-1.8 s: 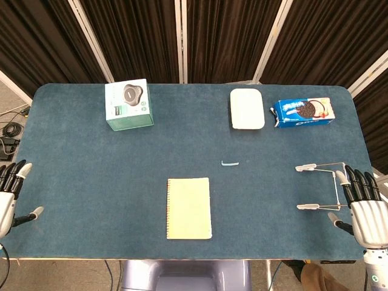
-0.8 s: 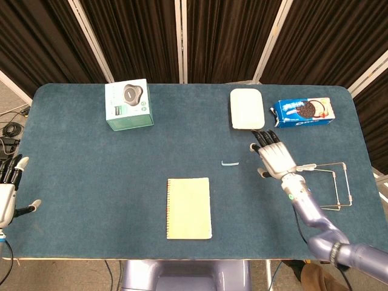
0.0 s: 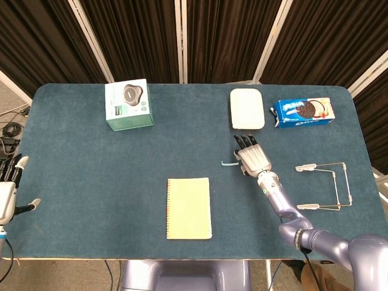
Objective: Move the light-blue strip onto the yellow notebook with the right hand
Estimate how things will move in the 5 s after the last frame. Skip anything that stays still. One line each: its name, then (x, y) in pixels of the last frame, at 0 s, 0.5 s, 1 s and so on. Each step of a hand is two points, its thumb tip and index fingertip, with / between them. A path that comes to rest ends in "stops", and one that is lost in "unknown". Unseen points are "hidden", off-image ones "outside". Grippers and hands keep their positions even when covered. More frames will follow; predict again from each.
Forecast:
light-blue strip: (230, 164) (230, 164) (229, 165) (226, 165) hidden hidden (189, 196) stops
left robot hand: (40, 199)/(28, 156) (40, 199)/(28, 156) (40, 199)/(28, 157) (41, 200)/(30, 157) (43, 201)/(31, 158) (43, 201)/(32, 158) (47, 202)/(37, 159) (75, 193)/(77, 161) (131, 185)/(144, 173) (166, 198)/(177, 188) (173, 208)/(185, 195)
right robot hand: (242, 167)/(236, 158) (238, 167)/(233, 158) (234, 167)/(229, 159) (222, 177)/(216, 168) (200, 195)/(191, 185) (191, 199)/(180, 189) (206, 193)/(194, 180) (258, 189)/(248, 165) (310, 198)/(308, 158) (318, 202)/(321, 160) (318, 202)/(322, 160)

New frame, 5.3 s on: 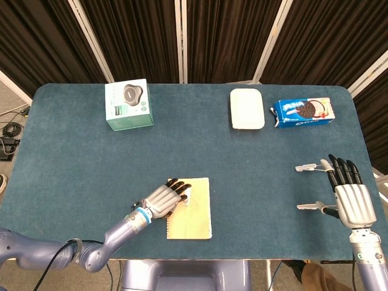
light-blue strip: (188, 197) (187, 201) (186, 205) (185, 210) stops
left robot hand: (174, 210)/(186, 198) (173, 214)/(186, 203) (173, 218)/(186, 207) (173, 220)/(185, 210) (173, 221)/(186, 210) (172, 218)/(184, 206) (171, 224)/(184, 214) (170, 224)/(183, 214) stops

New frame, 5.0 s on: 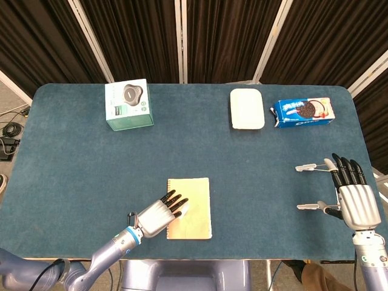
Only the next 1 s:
left robot hand: (169, 224)/(181, 213) (168, 226)/(180, 216) (167, 212)/(179, 201)

